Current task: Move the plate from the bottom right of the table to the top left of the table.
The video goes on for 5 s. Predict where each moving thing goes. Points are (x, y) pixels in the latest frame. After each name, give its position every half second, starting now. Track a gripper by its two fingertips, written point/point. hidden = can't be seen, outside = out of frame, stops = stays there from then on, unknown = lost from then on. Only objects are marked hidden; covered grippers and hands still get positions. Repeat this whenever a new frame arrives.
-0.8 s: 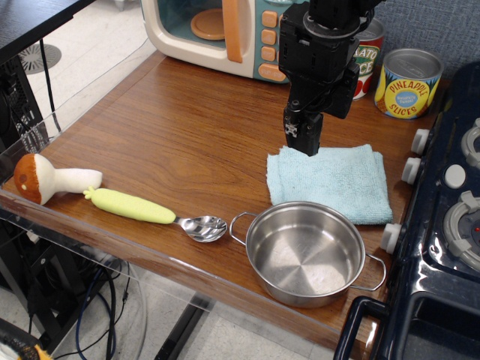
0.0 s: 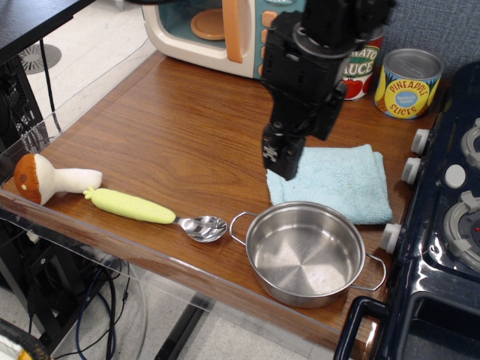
steel pot: (306, 254) (306, 254) (306, 254) (306, 254) (303, 251) (296, 243) (289, 236) (302, 193) (268, 133) (195, 92) (160, 85)
light blue folded cloth: (330, 184) (330, 184) (330, 184) (330, 184) (329, 183) (326, 181) (323, 179) (329, 173) stops
black robot gripper: (283, 176)/(319, 137) (257, 227)/(303, 191) (239, 264)/(287, 232) (234, 274)/(276, 251) (233, 279)/(267, 262) (238, 276)/(259, 263) (242, 273)/(252, 264) (262, 218)/(269, 209) (234, 153)/(241, 144) (176, 111)/(181, 102) (149, 101)/(154, 91)

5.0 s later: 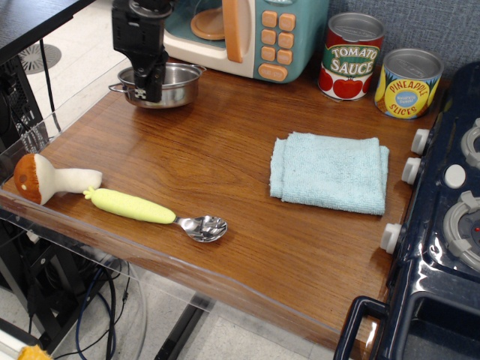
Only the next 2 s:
black robot gripper: (149, 101)/(154, 91) (148, 99)/(152, 86) (147, 112)/(157, 85) (151, 107)/(162, 76) (153, 89)/(160, 65)

